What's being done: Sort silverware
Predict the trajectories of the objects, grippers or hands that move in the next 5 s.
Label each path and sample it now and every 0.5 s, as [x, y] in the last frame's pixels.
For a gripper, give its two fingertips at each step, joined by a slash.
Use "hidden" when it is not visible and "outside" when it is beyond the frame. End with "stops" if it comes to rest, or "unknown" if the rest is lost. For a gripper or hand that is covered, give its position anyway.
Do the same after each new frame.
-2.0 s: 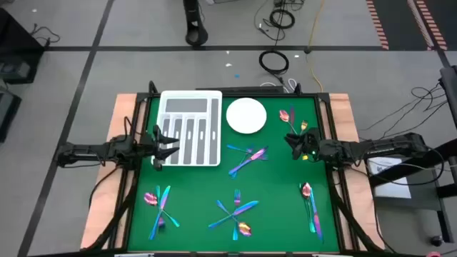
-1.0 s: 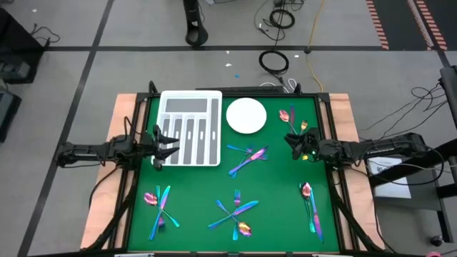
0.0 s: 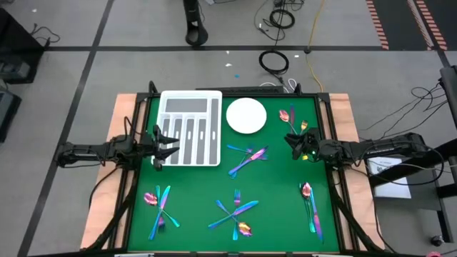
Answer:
robot's left gripper: [180, 142]/[181, 149] [180, 142]/[181, 149] [180, 141]/[181, 149] [179, 141]/[179, 148] [188, 148]/[187, 156] [211, 172]/[211, 181] [224, 200]/[224, 209] [225, 212]/[225, 221] [226, 215]/[228, 223] [226, 214]/[228, 222] [226, 216]/[226, 217]
robot's right gripper: [284, 137]/[286, 135] [284, 137]/[286, 135] [284, 133]/[287, 131] [283, 136]/[284, 132] [273, 140]/[273, 135] [252, 172]/[251, 166] [255, 190]/[253, 185] [260, 199]/[259, 192] stops

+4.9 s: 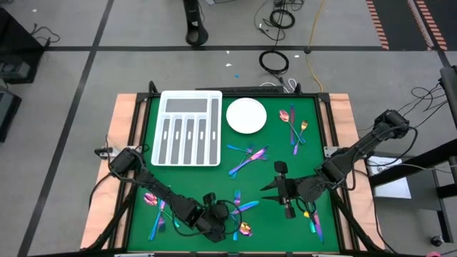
iridescent knife: [234, 213] [234, 221] [222, 171] [189, 134] [176, 131] [170, 135] [172, 137] [177, 139] stops
robot's left gripper: [226, 215]/[226, 218] [226, 222]/[226, 224] [211, 174]/[212, 175] [179, 137]/[180, 138] [169, 133]/[171, 133] [172, 140]/[174, 140] [173, 142]/[175, 142] [175, 144]/[177, 144] [175, 147]/[180, 147] [173, 139]/[180, 140] [196, 136]/[201, 142]
robot's right gripper: [262, 197]/[261, 191] [262, 197]/[261, 191] [262, 197]/[261, 191] [261, 193]/[260, 187] [262, 181]/[261, 175] [261, 167]/[262, 162] [261, 170]/[261, 164] [261, 170]/[261, 164] [260, 169]/[260, 164] [254, 164]/[254, 159] [257, 166]/[257, 161]

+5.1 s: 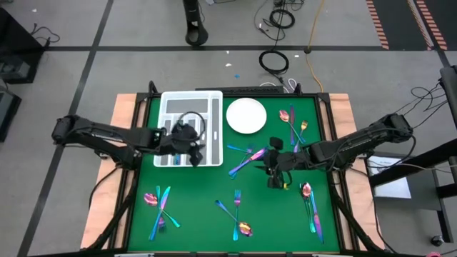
robot's left gripper: [202, 140]/[207, 147] [230, 158]/[233, 165] [249, 152]/[252, 159] [247, 154]/[250, 161] [247, 158]/[250, 165] [246, 159]/[248, 166] [247, 161]/[248, 164] [247, 161]/[248, 164] [247, 160]/[248, 164] [248, 161]/[249, 163] [251, 159]/[251, 161]
robot's right gripper: [254, 166]/[255, 161] [252, 166]/[253, 160] [266, 159]/[267, 154] stops

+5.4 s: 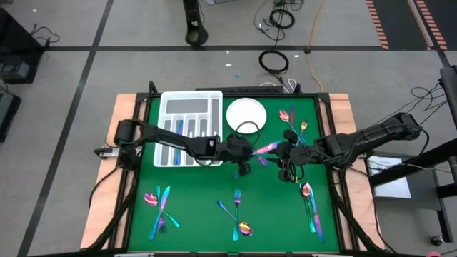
iridescent knife: [256, 153] [226, 141] [200, 132] [188, 134] [179, 137] [179, 139] stops
robot's left gripper: [253, 151]/[254, 153] [229, 133]/[230, 134] [193, 130]/[194, 131] [179, 135]/[181, 135] [177, 138]/[178, 138] [176, 141]/[178, 141] [174, 141]/[180, 141] [179, 141]/[185, 144] [187, 161]/[192, 166] [186, 176]/[190, 180] [212, 161]/[214, 168]

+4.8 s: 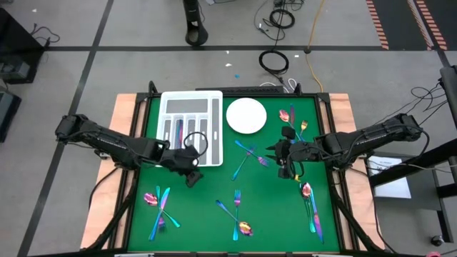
robot's left gripper: [202, 170]/[205, 176] [218, 158]/[219, 166] [218, 165]/[217, 174] stops
robot's right gripper: [265, 155]/[266, 150] [277, 162]/[278, 157] [297, 183]/[301, 180] [311, 193]/[315, 192] [314, 199]/[317, 197] [319, 195]/[321, 193] [312, 199]/[319, 195] [311, 202]/[317, 199] [312, 202]/[318, 200] [312, 204]/[315, 203] [317, 199]/[318, 199]

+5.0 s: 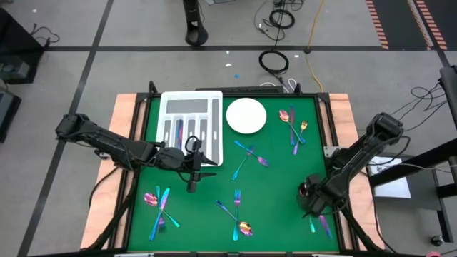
iridescent knife: [320, 212] [321, 205] [321, 204] [321, 204] [321, 204] [320, 201] [318, 196] stops

